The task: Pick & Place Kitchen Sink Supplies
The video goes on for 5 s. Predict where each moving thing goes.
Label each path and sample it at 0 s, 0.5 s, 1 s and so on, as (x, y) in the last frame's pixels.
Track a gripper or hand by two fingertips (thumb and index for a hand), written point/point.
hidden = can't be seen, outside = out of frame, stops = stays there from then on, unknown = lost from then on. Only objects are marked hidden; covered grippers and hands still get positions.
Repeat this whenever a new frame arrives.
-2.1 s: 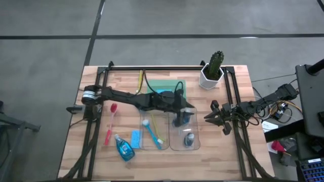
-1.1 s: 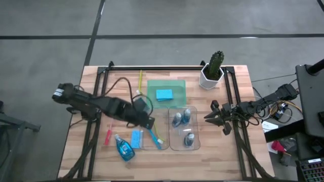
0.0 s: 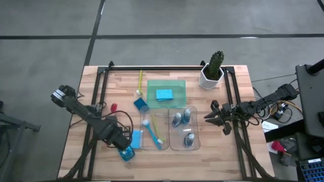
blue dish soap bottle: (124, 149) (124, 149) (123, 151) (123, 152) (122, 152) (122, 152) (127, 150) (131, 147) (136, 145) (153, 135) (170, 125)
robot's left gripper: (115, 134)/(119, 134) (115, 136)/(121, 135) (119, 141)/(127, 140) (116, 138)/(124, 137) (120, 141)/(128, 140) (123, 141)/(126, 140) (125, 142)/(129, 143) (126, 145)/(129, 146) (137, 129)/(139, 131) (150, 112)/(151, 117) (167, 106)/(169, 111)

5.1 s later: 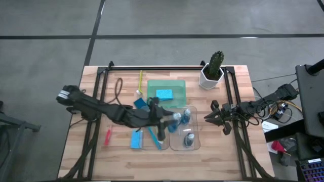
blue dish soap bottle: (174, 123) (179, 132) (179, 135) (177, 135) stops
robot's left gripper: (171, 110)/(173, 115) (183, 123)/(183, 128) (182, 126)/(182, 131) (180, 126)/(181, 132) (180, 127)/(181, 132) (180, 126)/(181, 133) (175, 118)/(176, 124) (145, 92)/(148, 94) (124, 90)/(129, 90) (130, 97)/(134, 97) (133, 94)/(136, 94)

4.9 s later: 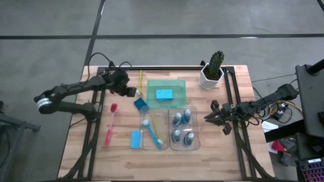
dark blue sponge: (141, 105) (141, 105) (141, 105) (141, 107) (142, 95) (144, 83) (154, 81) (162, 85) (163, 88) (163, 92) (165, 93)
robot's left gripper: (132, 93)/(135, 94) (134, 97)/(138, 99) (137, 99)/(140, 101) (138, 101)/(138, 101) (133, 96)/(133, 96) (134, 82)/(134, 82) (146, 76)/(146, 76) (155, 83)/(155, 83) (157, 89)/(157, 89) stops

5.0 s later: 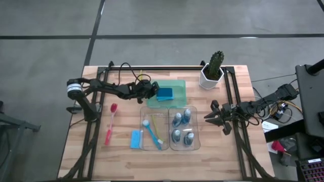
human hand: outside outside outside outside outside outside outside (24, 101)/(35, 100) (12, 34)/(21, 37) outside outside
robot's left gripper: (159, 92)/(159, 92) (159, 93)/(159, 93) (159, 93)/(159, 92) (159, 90)/(161, 89) (158, 94)/(159, 93) (140, 102)/(141, 103) (130, 120)/(129, 122) (133, 125)/(132, 130) (136, 127)/(135, 132) (136, 129)/(136, 134) (134, 133)/(134, 133)

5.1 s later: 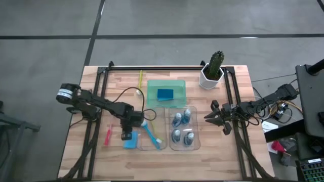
light blue sponge: (131, 140) (131, 134) (136, 120) (145, 109) (155, 97) (165, 86) (165, 87) (165, 89) (165, 90) stops
robot's left gripper: (132, 133)/(132, 134) (129, 128)/(129, 128) (130, 116)/(130, 116) (146, 89)/(146, 89) (159, 89)/(159, 89) (157, 88)/(157, 88) (161, 91)/(161, 91) (158, 91)/(158, 91) (159, 90)/(159, 90) (157, 91)/(160, 90) (144, 86)/(147, 86)

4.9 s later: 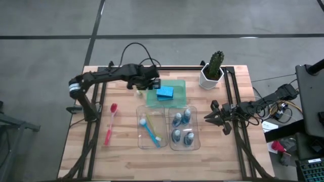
yellow dish brush: (140, 83) (140, 83) (140, 83) (140, 83) (140, 82) (141, 83) (143, 85) (147, 97) (150, 111) (153, 125) (153, 125)
robot's left gripper: (149, 87)/(152, 86) (135, 81)/(138, 81) (138, 84)/(141, 83) (139, 85)/(142, 85) (141, 85)/(142, 85) (138, 81)/(139, 81) (142, 85)/(142, 85) (150, 104)/(150, 104) (155, 126)/(156, 126) stops

